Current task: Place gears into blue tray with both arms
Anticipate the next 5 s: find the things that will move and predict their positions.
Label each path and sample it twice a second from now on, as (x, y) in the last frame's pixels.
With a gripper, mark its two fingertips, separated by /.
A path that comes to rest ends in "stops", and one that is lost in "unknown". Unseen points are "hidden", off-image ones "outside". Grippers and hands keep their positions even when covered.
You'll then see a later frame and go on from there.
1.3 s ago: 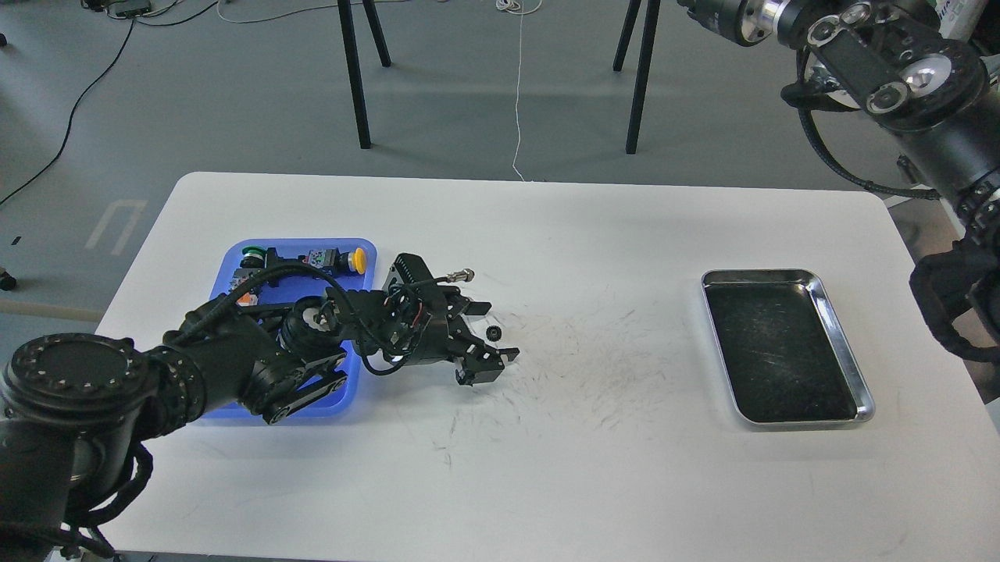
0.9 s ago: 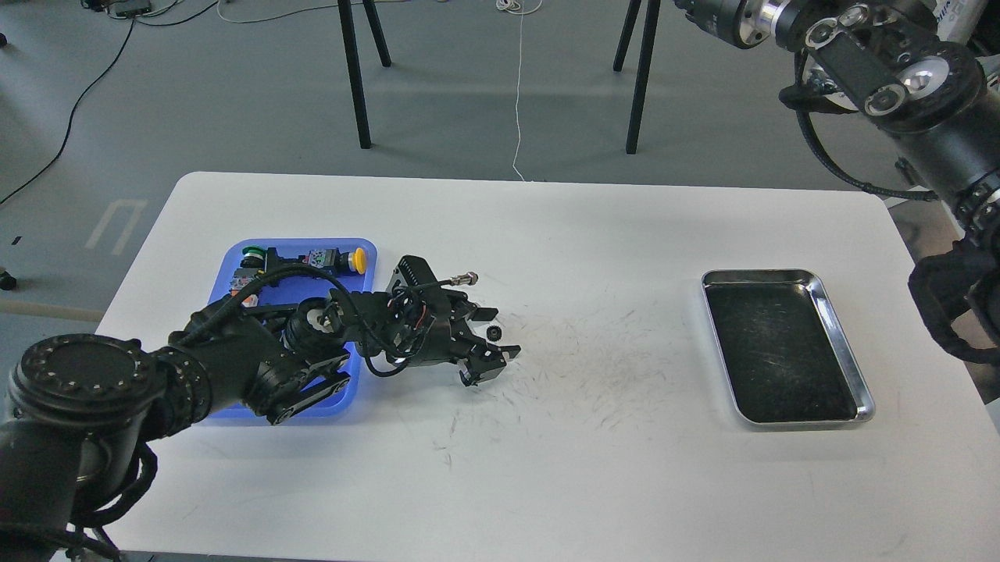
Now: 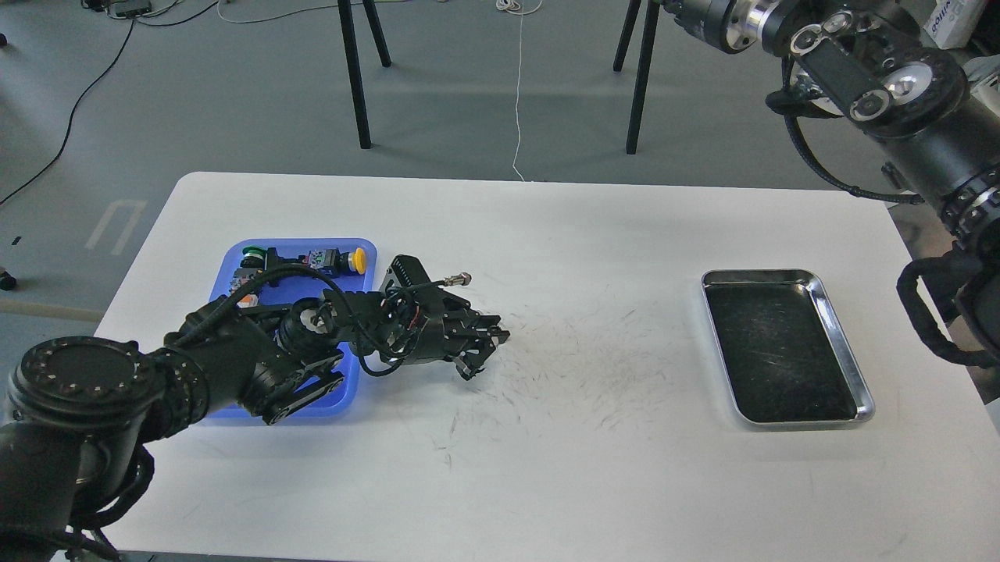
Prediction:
small black gear: (494, 333) hidden hidden hidden hidden hidden hidden (277, 365) stops
robot's left gripper: (503, 336)/(498, 327) (508, 305)/(503, 297) (474, 268)/(469, 259) (430, 268)/(423, 259) (364, 276)/(357, 267) (317, 313)/(310, 303) (298, 356)/(292, 345) (293, 379)/(272, 344) (290, 338)/(259, 296) (347, 189)/(304, 181) (346, 43)/(330, 88)
robot's right gripper: outside outside (647, 23)/(671, 72) (681, 110)/(683, 166) (688, 151)/(681, 208) (691, 152)/(684, 209) (694, 154)/(687, 211) (696, 155)/(689, 211) (694, 155)/(687, 211) (705, 151)/(698, 207) (730, 149)/(724, 205)

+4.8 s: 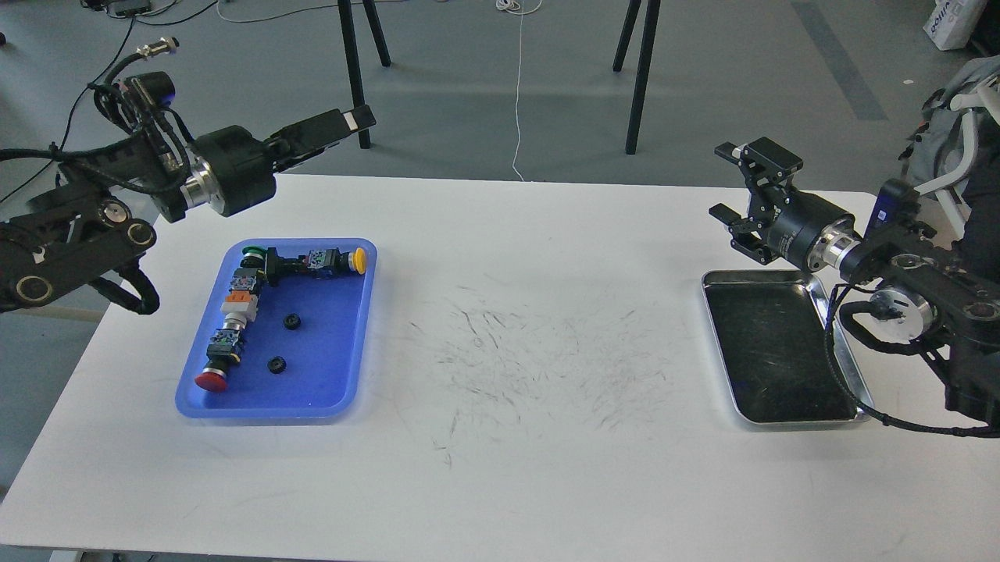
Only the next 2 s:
robot's left gripper: (366, 103)/(334, 125) outside/(341, 56) (348, 50)/(370, 111) (331, 84)/(357, 141) (303, 81)/(339, 137)
robot's right gripper: (722, 150)/(715, 205) (746, 139)/(733, 196) (791, 126)/(760, 183) (817, 71)/(774, 132) (831, 71)/(784, 130)

